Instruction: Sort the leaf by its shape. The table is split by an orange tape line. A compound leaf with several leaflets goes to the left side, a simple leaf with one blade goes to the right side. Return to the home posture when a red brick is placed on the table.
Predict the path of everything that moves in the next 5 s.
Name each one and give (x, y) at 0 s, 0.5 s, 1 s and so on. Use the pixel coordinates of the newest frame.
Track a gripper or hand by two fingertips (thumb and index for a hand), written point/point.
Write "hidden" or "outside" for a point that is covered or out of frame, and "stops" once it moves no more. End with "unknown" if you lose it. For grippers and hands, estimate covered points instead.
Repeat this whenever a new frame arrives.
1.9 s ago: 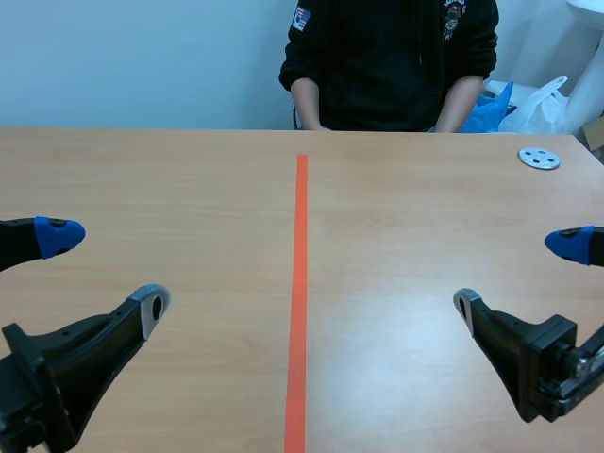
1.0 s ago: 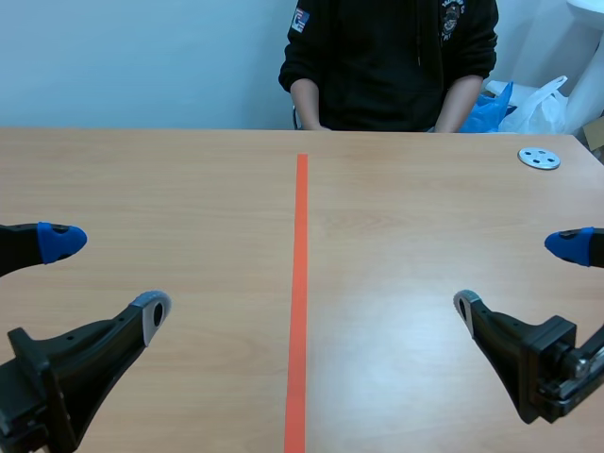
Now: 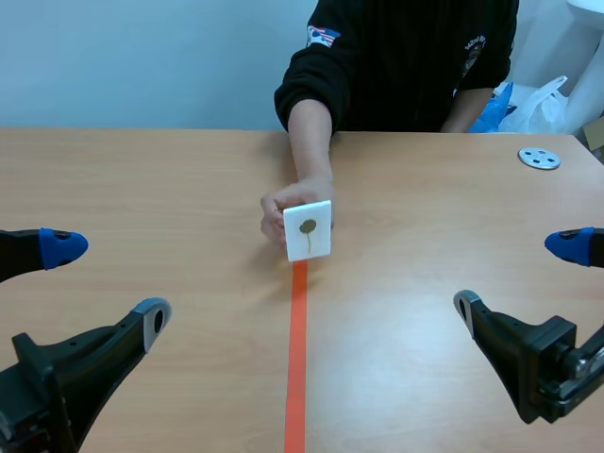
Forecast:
white card with round leaf: (308, 230) (303, 250) (298, 270) (293, 290) (293, 290) (293, 290) (293, 290) (293, 290) (292, 287) (294, 286) (293, 282)
robot's left gripper: (81, 249)/(156, 300) (90, 258)/(162, 316) (108, 242)/(172, 305) (156, 264)/(206, 325) (216, 250)/(255, 308) (257, 251)/(291, 309) (278, 259)/(314, 317) (280, 259)/(312, 309) (293, 262)/(307, 282) (297, 285)/(299, 288) (297, 278)/(297, 279)

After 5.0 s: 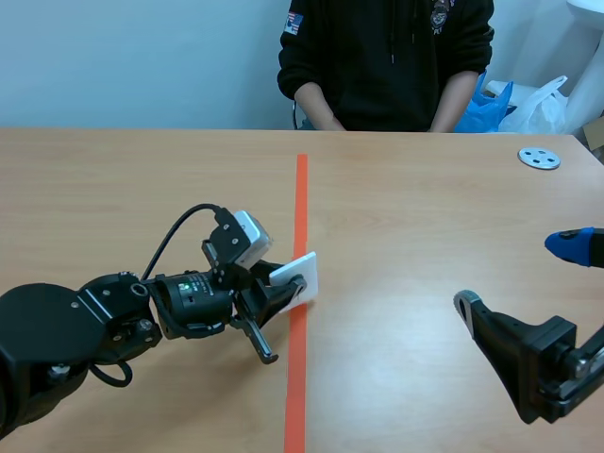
white card with round leaf: (293, 282) (196, 206) (126, 206) (109, 226) (92, 247) (89, 251) stops
white card with fern leaf: hidden hidden hidden hidden hidden hidden hidden (369, 117) (345, 168) (316, 231) (293, 281)
hand on the left: outside outside outside outside outside outside outside (361, 120)/(357, 130) (347, 168)/(330, 179) (328, 228)/(297, 240) (313, 276)/(271, 289)
robot's left gripper: (297, 278)/(297, 279) (191, 193)/(192, 194) (123, 207)/(125, 207) (89, 239)/(90, 239) (68, 240)/(106, 238) (67, 154)/(119, 161) (136, 155)/(199, 184) (151, 231)/(228, 271) (152, 246)/(231, 290) (153, 254)/(231, 298) (153, 254)/(231, 298)
robot's right gripper: (466, 298)/(550, 246) (466, 298)/(550, 246) (466, 298)/(550, 246) (466, 298)/(550, 246) (466, 298)/(550, 246) (466, 298)/(550, 246) (466, 298)/(550, 246) (459, 301)/(540, 246) (458, 300)/(538, 246) (458, 300)/(538, 246) (450, 298)/(526, 239)

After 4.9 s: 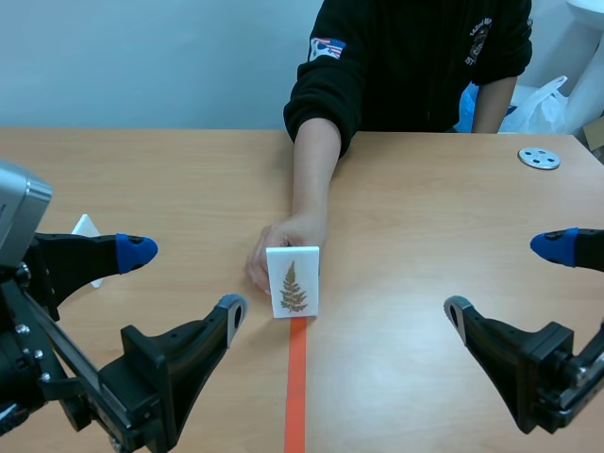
white card with fern leaf: (293, 281) (293, 282) (293, 284) (293, 285) (293, 285) (292, 285) (289, 288) (337, 238) (449, 192) (509, 201) (522, 225)
hand on the left: (313, 276)/(271, 289) outside outside outside outside outside (332, 132)/(321, 143) (333, 132)/(321, 143) (335, 130)/(325, 140) stops
robot's right gripper: (455, 305)/(533, 248) (419, 287)/(487, 232) (368, 300)/(428, 253) (326, 307)/(381, 260) (280, 305)/(333, 259) (263, 311)/(302, 275) (280, 294)/(285, 288) (305, 249)/(309, 246) (469, 178)/(474, 178) (491, 210)/(496, 209) (514, 227)/(520, 228)

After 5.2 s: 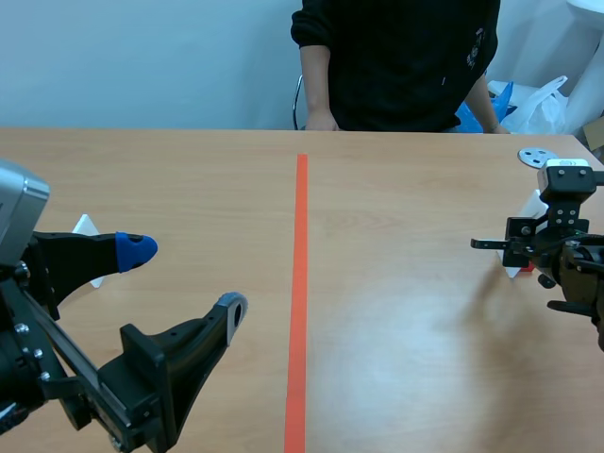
tall white card with narrow leaf: hidden (510, 130) hidden hidden (363, 43) (295, 213) (299, 271) stops
hand on the left: (339, 131)/(329, 142) (390, 131)/(379, 138) (385, 132)/(376, 140) outside (360, 71)/(365, 85) (307, 228)/(283, 244) (332, 267)/(274, 277) (346, 237)/(275, 248) (340, 196)/(293, 207) (335, 155)/(312, 165) (333, 129)/(325, 139)
hand on the right: outside (494, 118)/(504, 127) (416, 126)/(422, 132) (420, 126)/(426, 132) outside outside outside outside outside outside outside
robot's left gripper: (153, 252)/(231, 296) (153, 252)/(231, 296) (153, 251)/(231, 295) (154, 253)/(231, 297) (152, 252)/(230, 295) (152, 252)/(230, 295) (152, 252)/(230, 295) (155, 259)/(231, 309) (155, 267)/(212, 307) (212, 269)/(257, 318) (280, 268)/(324, 317)
robot's right gripper: (513, 228)/(529, 229) (505, 183)/(571, 188) (477, 185)/(558, 177) (441, 279)/(525, 250) (439, 276)/(525, 247) stops

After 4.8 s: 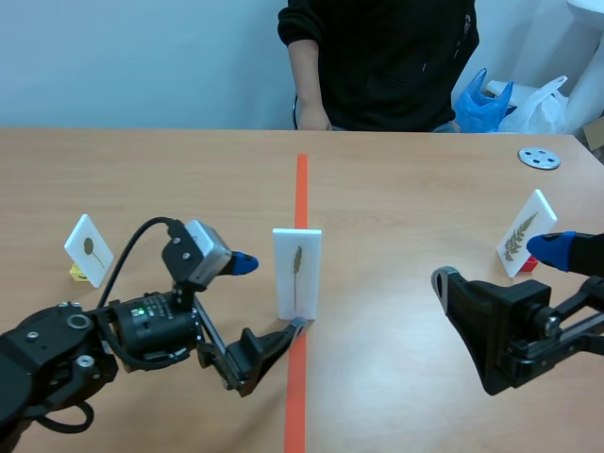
tall white card with narrow leaf: (297, 274) (297, 274) (299, 273) (300, 265) (208, 255) (103, 248) (52, 263) (54, 268) (59, 267) stops
hand on the left: (331, 130)/(323, 141) (335, 127)/(328, 137) (338, 126)/(332, 136) (336, 126)/(330, 136) (336, 126)/(329, 136) (336, 126)/(330, 136) (341, 131)/(330, 142) (340, 132)/(330, 144) (344, 132)/(334, 143) (346, 132)/(336, 143) (332, 164)/(313, 176)
hand on the right: outside outside outside outside outside outside (551, 110)/(562, 108) (502, 128)/(516, 129) (423, 132)/(430, 138) (412, 132)/(420, 139) outside
robot's left gripper: (255, 268)/(297, 317) (278, 270)/(315, 310) (288, 280)/(302, 295) (298, 279)/(299, 281) (243, 269)/(245, 270) (110, 262)/(112, 263) (52, 275)/(55, 275) (59, 275)/(64, 275) (35, 277)/(88, 269) outside/(33, 165) (83, 230)/(158, 265)
robot's right gripper: (442, 276)/(530, 247) (442, 276)/(530, 247) (442, 276)/(530, 247) (442, 276)/(530, 247) (442, 275)/(530, 245) (442, 259)/(530, 230) (442, 258)/(530, 229) (442, 258)/(530, 229) (442, 258)/(530, 229) (442, 258)/(530, 229) (457, 248)/(543, 219)

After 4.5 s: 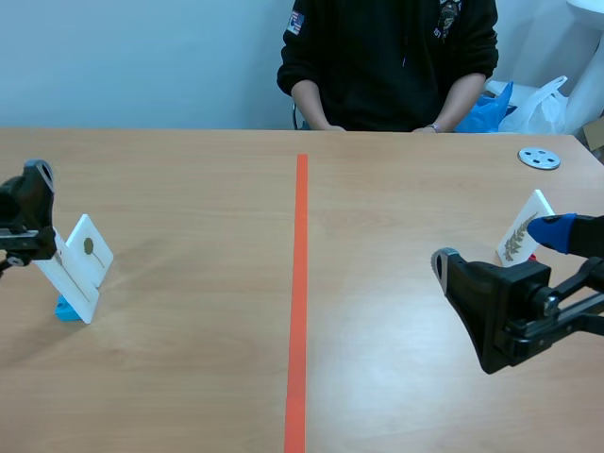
white card with lobed leaf: hidden hidden hidden (287, 237) (294, 283) (298, 292) stops
hand on the left: (346, 132)/(336, 143) (332, 164)/(313, 176) (318, 195)/(289, 209) (304, 226)/(266, 242) (324, 275)/(257, 277) (342, 204)/(290, 212) outside outside outside outside outside
robot's left gripper: outside/(33, 165) (83, 230)/(158, 265) (134, 269)/(209, 306) (122, 261)/(200, 292) (121, 259)/(199, 292) (169, 276)/(238, 322) (204, 277)/(264, 311) (244, 262)/(298, 297) (266, 270)/(313, 309) (272, 275)/(310, 307) (295, 280)/(322, 301)
robot's right gripper: (442, 258)/(530, 229) (457, 248)/(543, 219) (461, 274)/(544, 241) (461, 270)/(545, 237) (462, 269)/(546, 237) (464, 267)/(550, 236) (464, 267)/(550, 236) (469, 263)/(556, 235) stops

